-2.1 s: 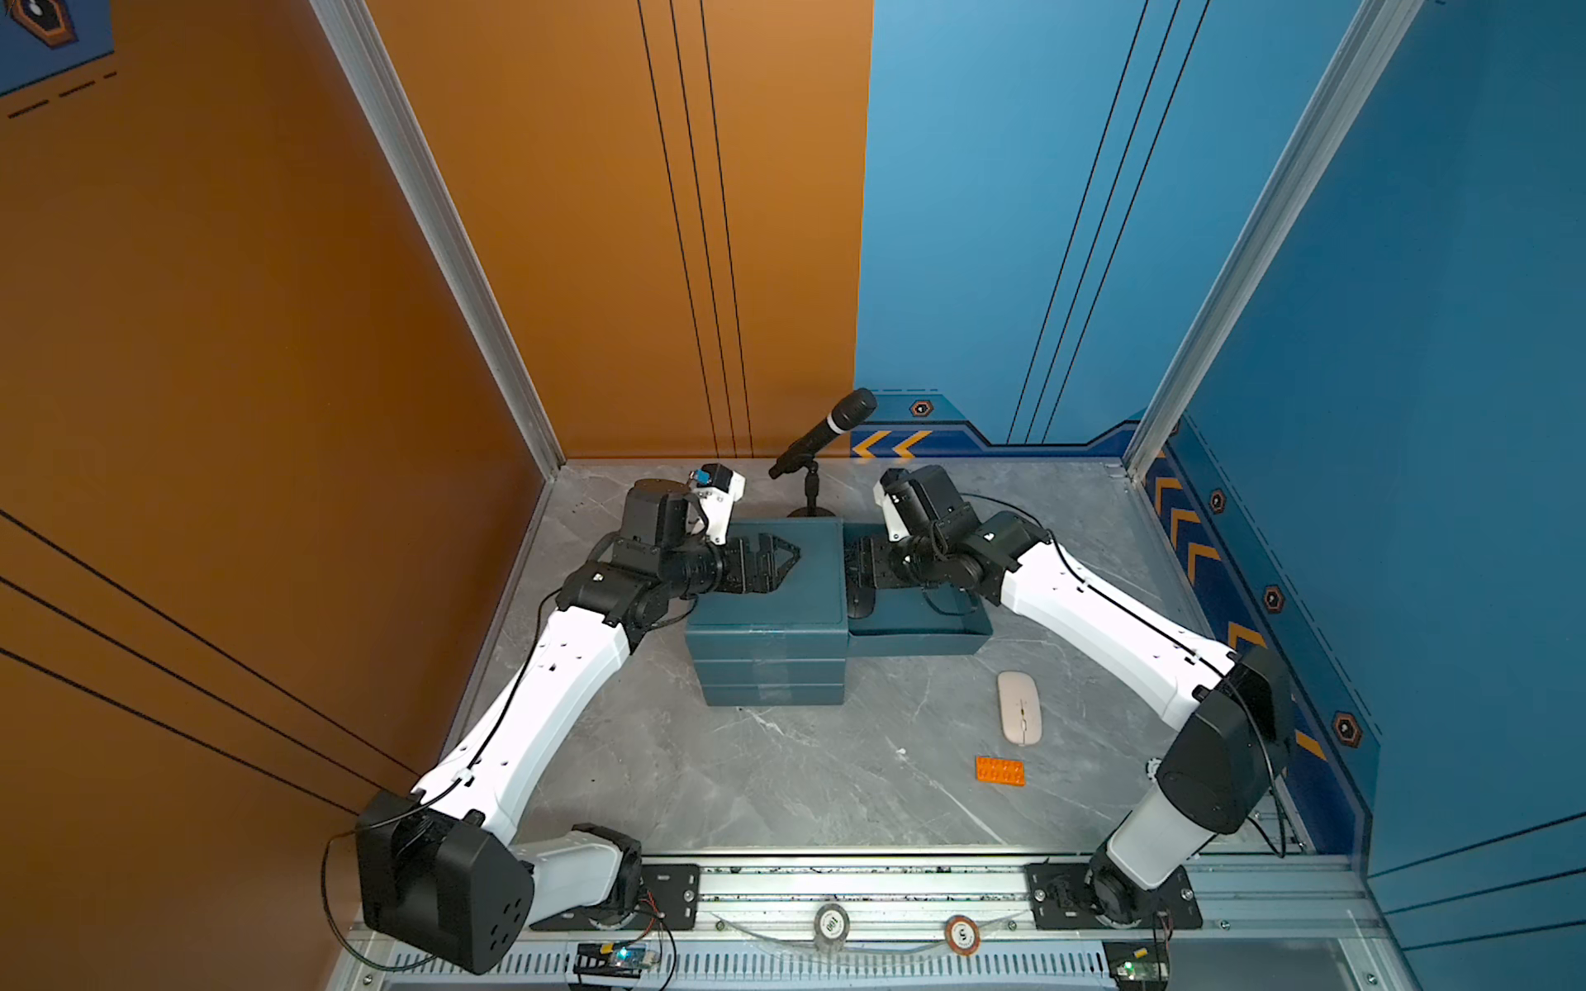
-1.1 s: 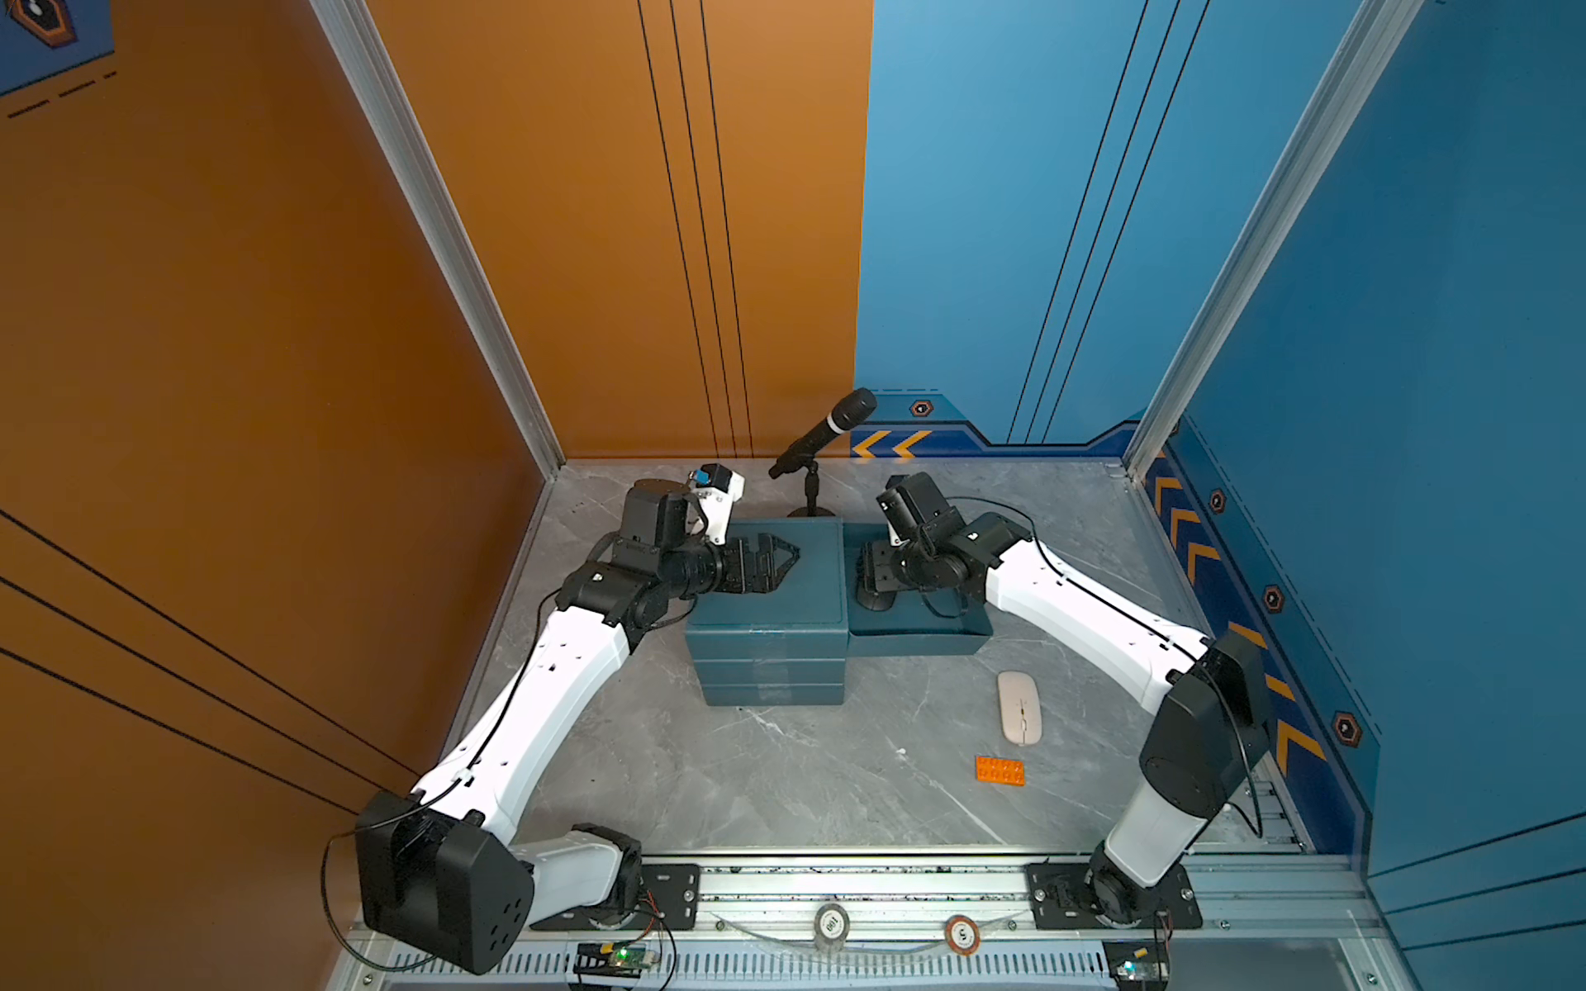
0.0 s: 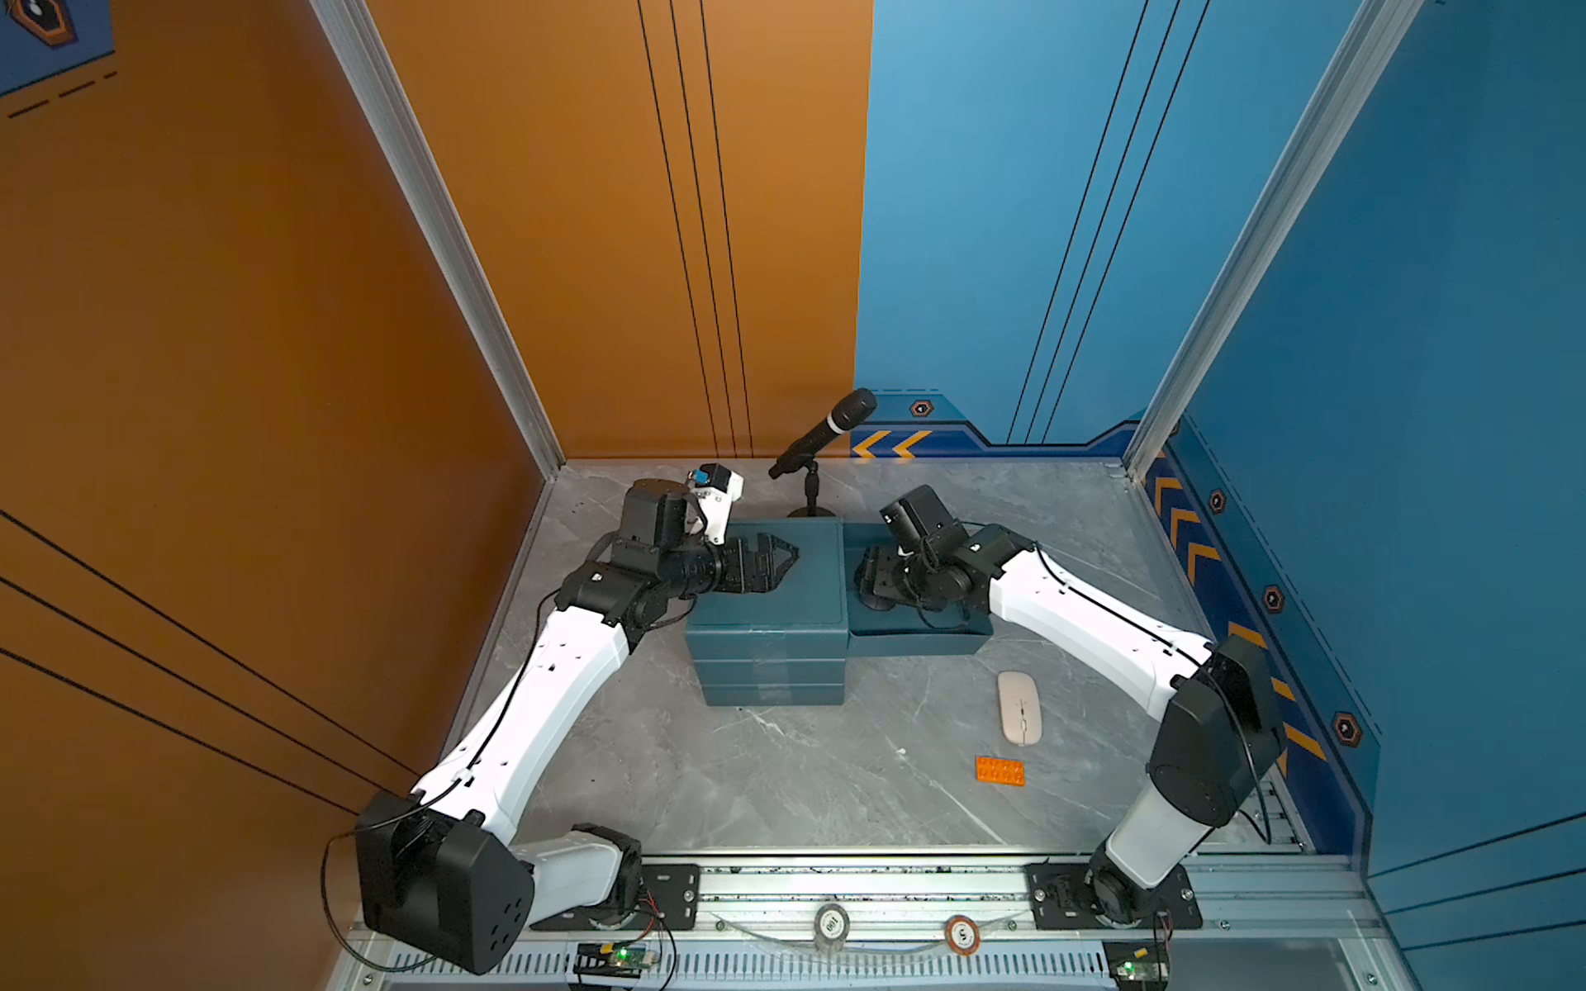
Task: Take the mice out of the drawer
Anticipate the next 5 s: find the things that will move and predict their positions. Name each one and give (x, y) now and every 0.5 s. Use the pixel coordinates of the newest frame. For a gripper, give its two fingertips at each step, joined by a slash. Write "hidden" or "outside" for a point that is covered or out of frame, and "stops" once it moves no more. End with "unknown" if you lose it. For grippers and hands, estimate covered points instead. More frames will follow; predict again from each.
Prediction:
black computer mouse: (877, 577) (898, 571) (971, 568) (1049, 667) (1003, 693) (982, 707) stops
teal drawer: (914, 587) (914, 587) (914, 587) (914, 587) (914, 587) (914, 587) (914, 587) (914, 587) (914, 587) (923, 616) (924, 622)
robot's left gripper: (745, 551)/(796, 553) (745, 551)/(796, 553) (749, 552)/(800, 555) (784, 564)/(832, 580) (786, 563)/(834, 582) (783, 562)/(832, 580) (780, 560)/(830, 578) (780, 560)/(830, 578) (776, 558)/(827, 575) (658, 531)/(723, 523) (655, 537)/(718, 524)
robot's right gripper: (862, 578)/(904, 588) (872, 580)/(903, 585) (977, 551)/(1013, 556) (1038, 684)/(1075, 688) (990, 703)/(1022, 704) (967, 710)/(998, 709) (964, 716)/(997, 715) (964, 717)/(1003, 716) (971, 673)/(1012, 675) (1034, 633)/(1086, 653) (1003, 613)/(1051, 625)

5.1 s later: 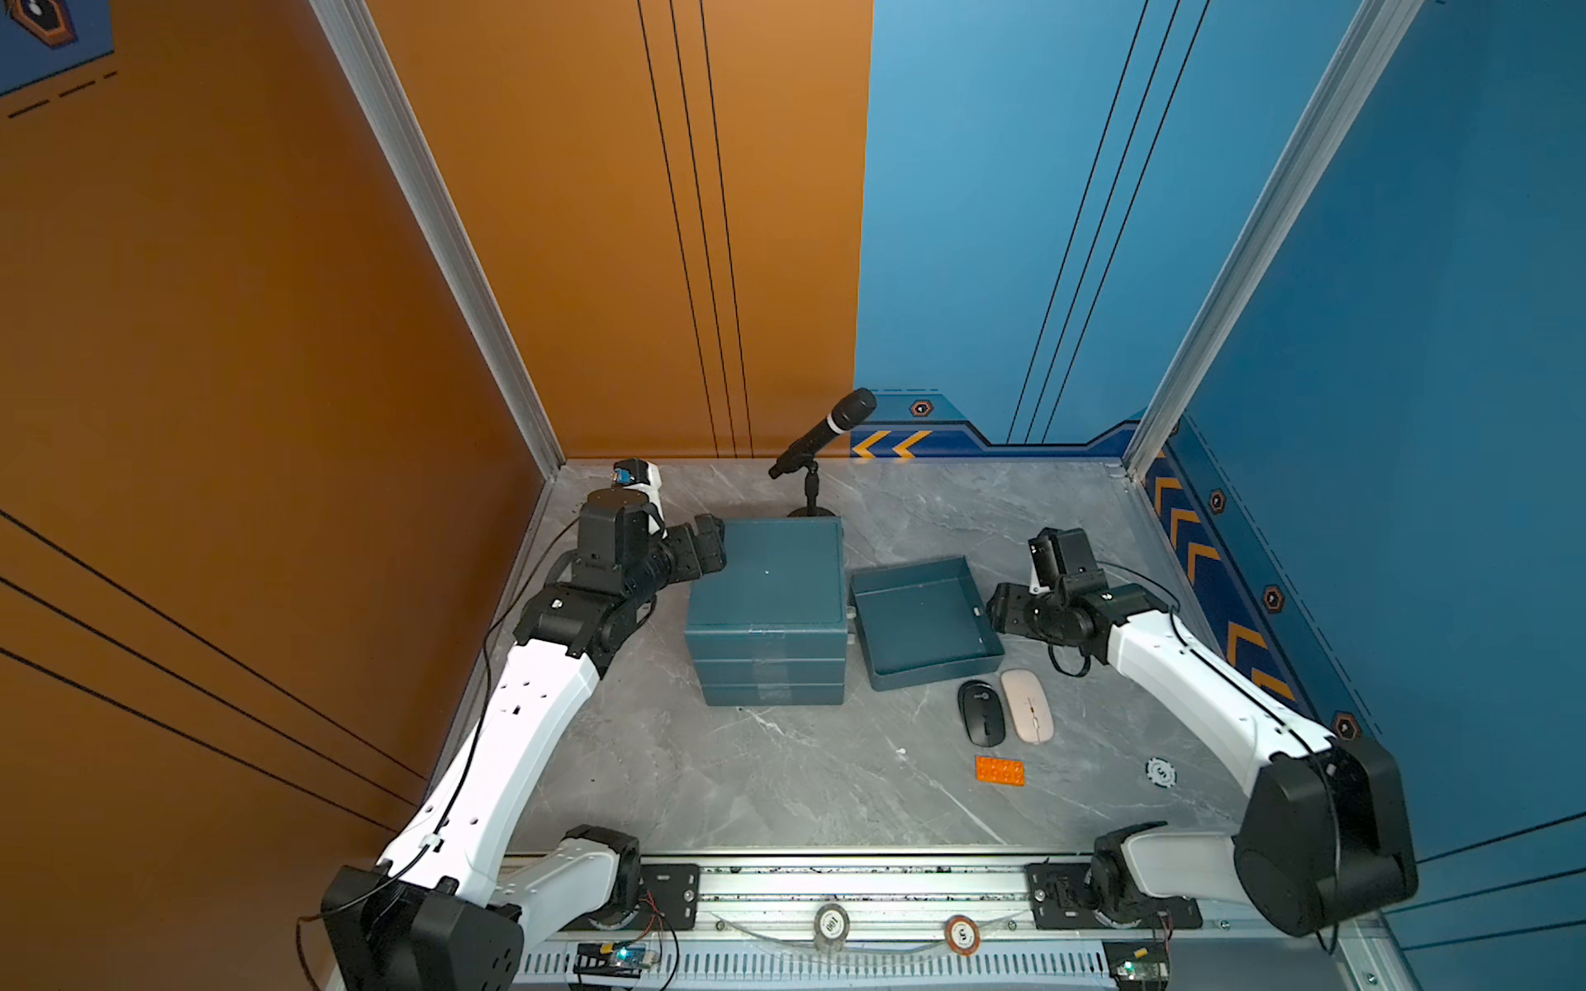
robot's right gripper: (995, 610)/(1040, 618) (978, 627)/(1006, 628) (983, 638)/(984, 638) (989, 624)/(991, 624) (1010, 600)/(1012, 600) (982, 625)/(999, 626) (983, 642)/(985, 642) (981, 637)/(982, 637) (975, 644)/(977, 644) (992, 617)/(993, 618) (1006, 614)/(1008, 614)

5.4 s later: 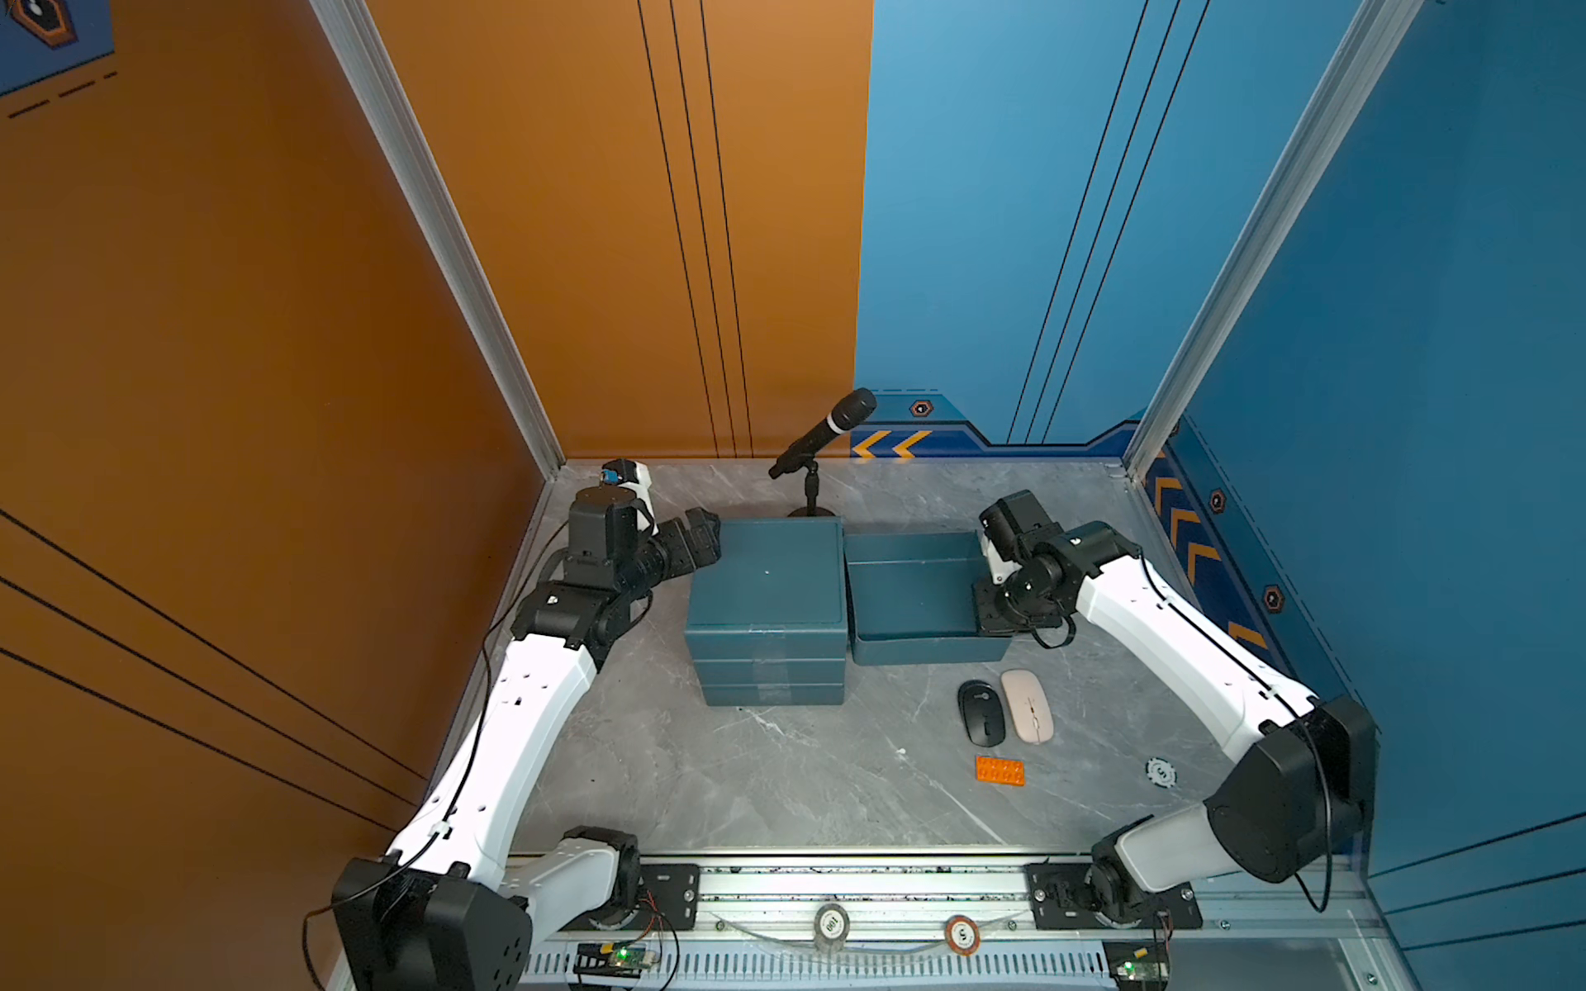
teal drawer: (924, 597) (922, 595) (921, 594) (920, 593) (918, 600) (914, 621) (912, 629) (912, 629) (911, 629) (914, 623) (925, 606)
robot's right gripper: (990, 622)/(991, 622) (988, 619)/(990, 619) (992, 614)/(994, 614) (983, 610)/(985, 610) (979, 600)/(981, 600) (977, 592)/(978, 592) (974, 605)/(983, 606) (964, 633)/(984, 637) (946, 646)/(956, 648) (949, 649)/(951, 649) (968, 612)/(970, 612)

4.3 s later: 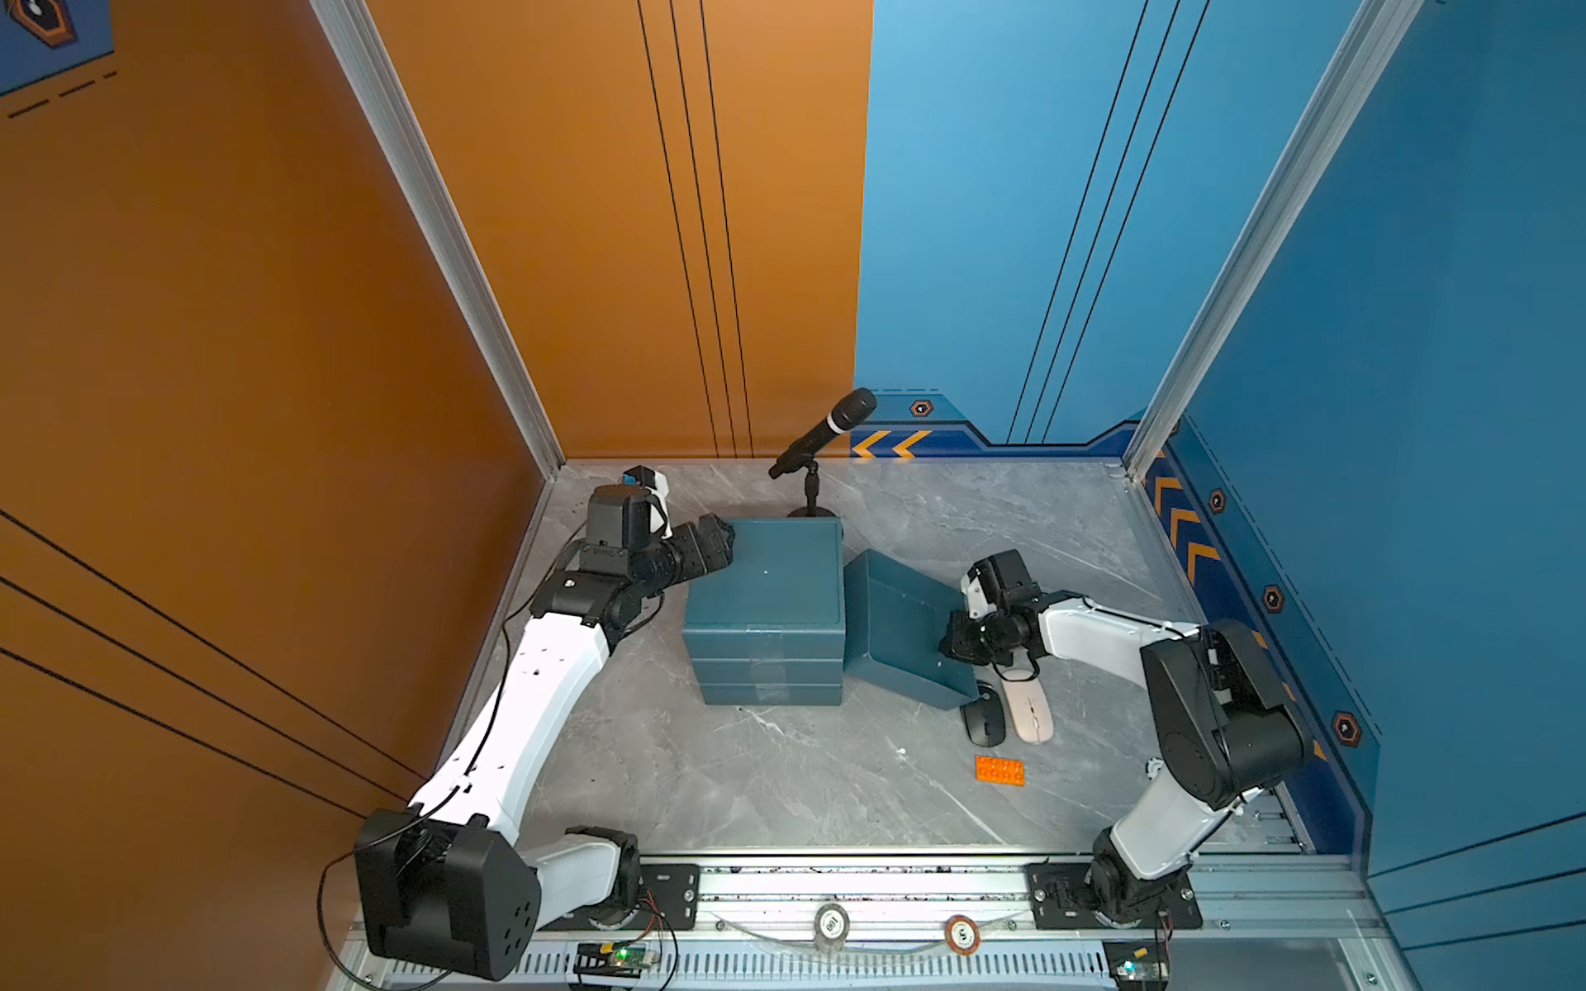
teal drawer: (909, 629) (920, 613) (927, 599) (919, 597) (914, 596) (910, 595) (895, 590) (874, 586) (853, 585) stops
robot's right gripper: (946, 649)/(947, 649) (960, 622)/(961, 622) (986, 612)/(987, 612) (975, 607)/(977, 607) (974, 599)/(976, 599) (967, 598)/(969, 598) (955, 590)/(957, 590) (929, 587)/(935, 587) (868, 574)/(913, 579) (871, 562)/(932, 569) (925, 608)/(984, 624)

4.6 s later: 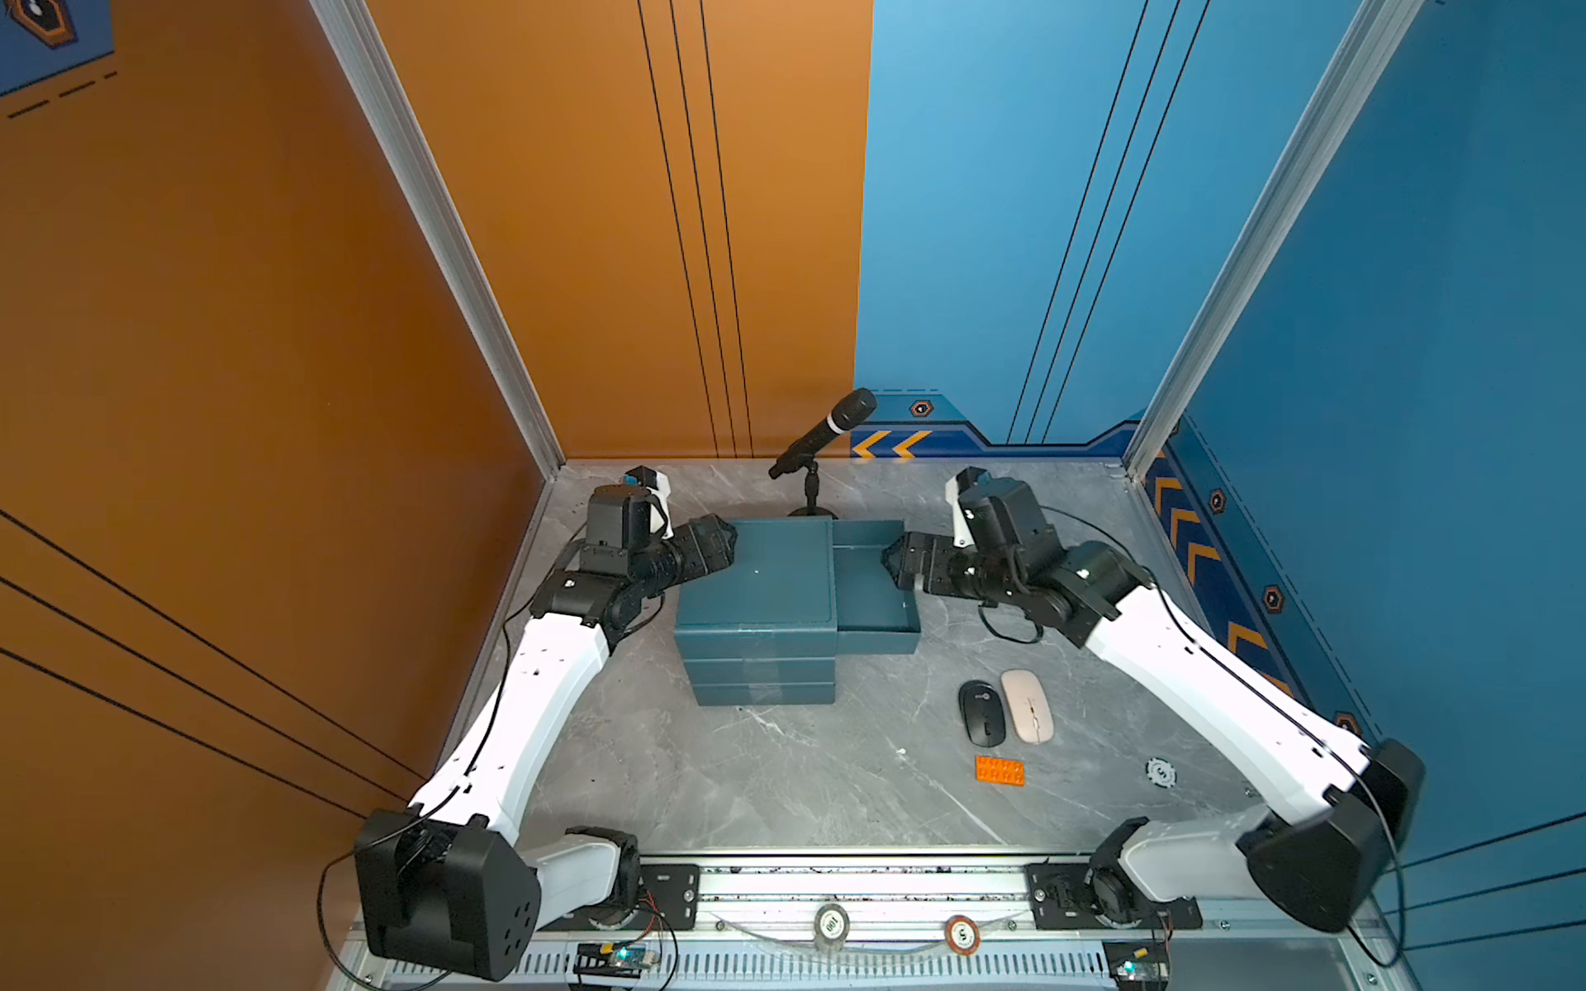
teal drawer: (845, 585) (845, 585) (845, 585) (845, 585) (833, 590) (768, 585) stops
robot's right gripper: (889, 558)/(951, 566) (909, 628)/(969, 642) (911, 601)/(971, 617) (963, 585)/(1025, 609) (904, 611)/(964, 623) (839, 614)/(899, 616) (832, 615)/(892, 615) (826, 616)/(886, 613) (824, 593)/(882, 591) (845, 550)/(903, 555) (882, 537)/(937, 549)

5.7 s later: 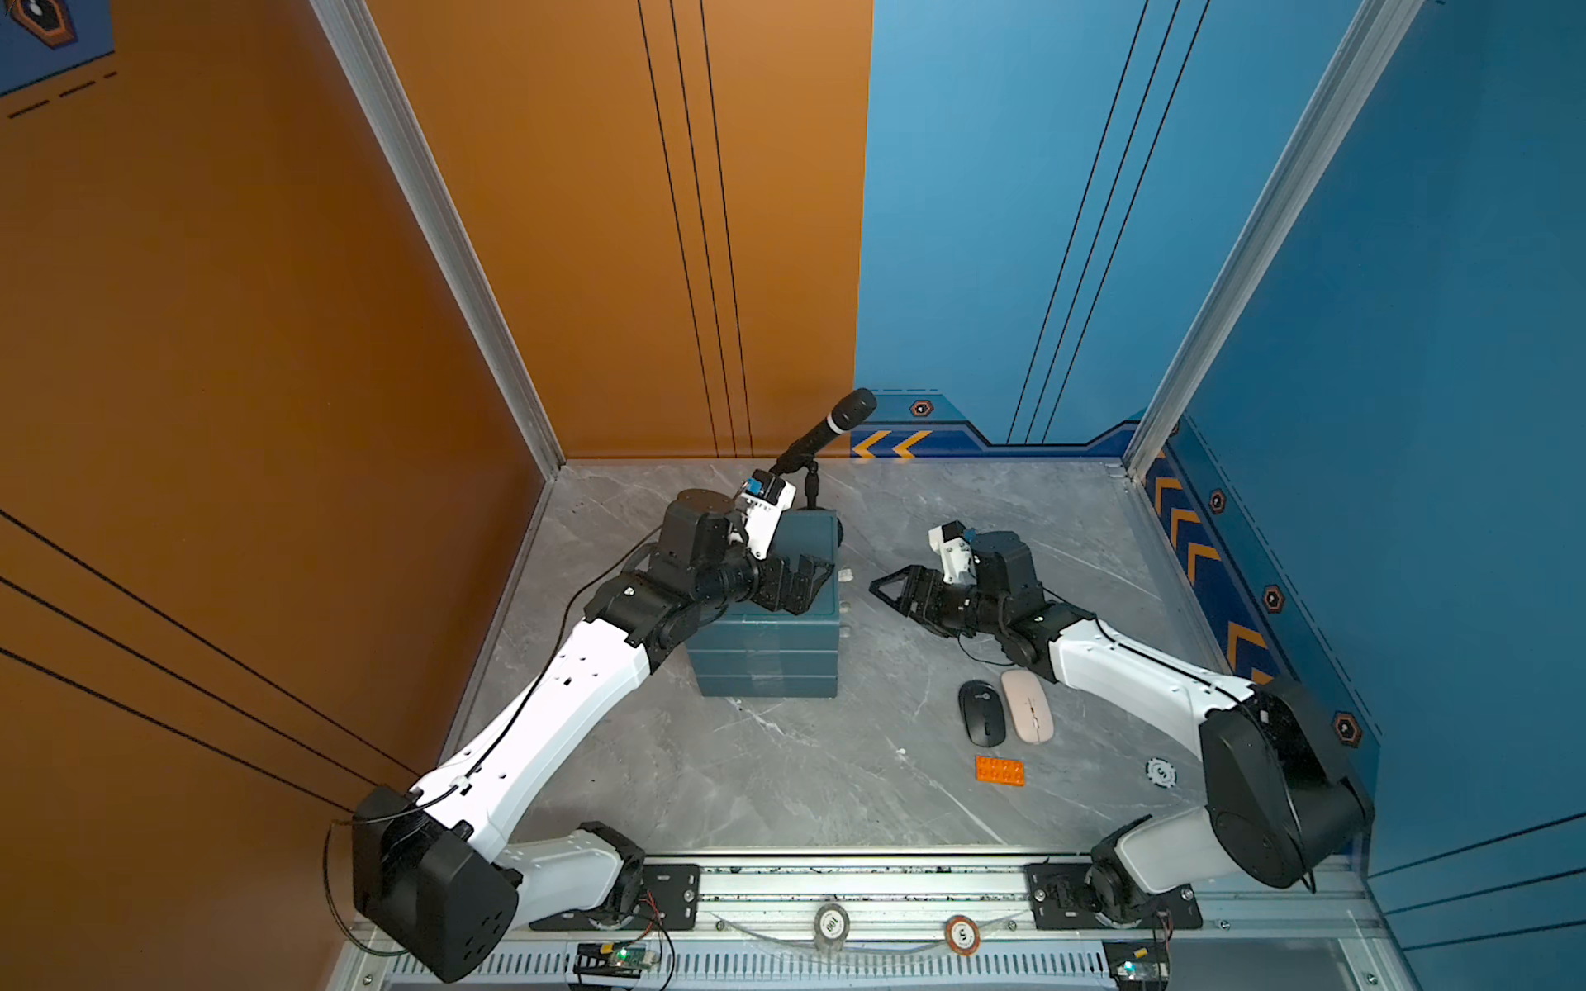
robot's right gripper: (872, 588)/(897, 604) (842, 601)/(855, 611) (837, 600)/(846, 610) (835, 601)/(840, 610) (835, 603)/(837, 607) (838, 607)/(838, 608) (849, 605)/(850, 606) (847, 604)/(857, 612) (845, 596)/(856, 610) (835, 593)/(844, 606) (833, 596)/(838, 603)

